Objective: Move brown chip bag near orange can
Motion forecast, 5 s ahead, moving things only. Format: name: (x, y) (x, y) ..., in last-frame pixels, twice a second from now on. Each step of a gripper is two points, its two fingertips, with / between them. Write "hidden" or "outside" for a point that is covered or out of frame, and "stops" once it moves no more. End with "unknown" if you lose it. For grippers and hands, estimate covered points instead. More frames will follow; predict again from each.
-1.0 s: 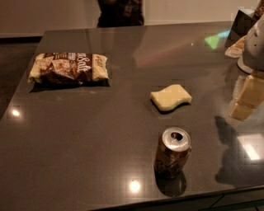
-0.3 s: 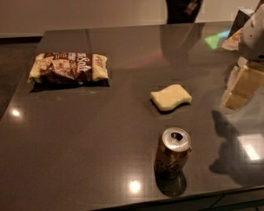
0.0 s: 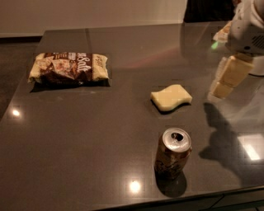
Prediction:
robot gripper: (212, 99)/(214, 38) (188, 83)/(196, 29) (166, 76)/(178, 27) (145, 75)/(160, 29) (127, 77)/(142, 34) (109, 81)/(125, 40) (103, 83)/(118, 42) (99, 83)/(114, 43) (94, 82)/(108, 44) (90, 82)/(102, 48) (86, 83)/(97, 52)

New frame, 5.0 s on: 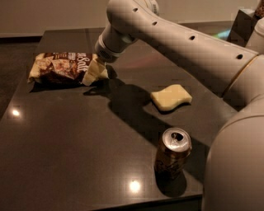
brown chip bag: (69, 69) (69, 68) (68, 67) (67, 72) (65, 83) (68, 95) (73, 108) (83, 119) (93, 130) (101, 135) (106, 137)
robot gripper: (86, 83)/(97, 52) (83, 82)/(91, 57) (84, 77)/(87, 64) (87, 74)/(87, 67) (89, 74)/(87, 70) (92, 79)/(89, 76) (98, 86)/(95, 82) (107, 91)/(104, 87) (115, 96)/(112, 92) (121, 97)/(117, 93) (125, 98)/(121, 94)

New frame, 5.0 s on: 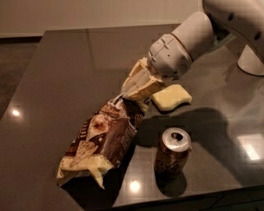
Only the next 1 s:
brown chip bag: (106, 137) (111, 141) (117, 145)
robot gripper: (125, 98)/(121, 94) (132, 101)/(126, 90) (139, 103)/(130, 86)

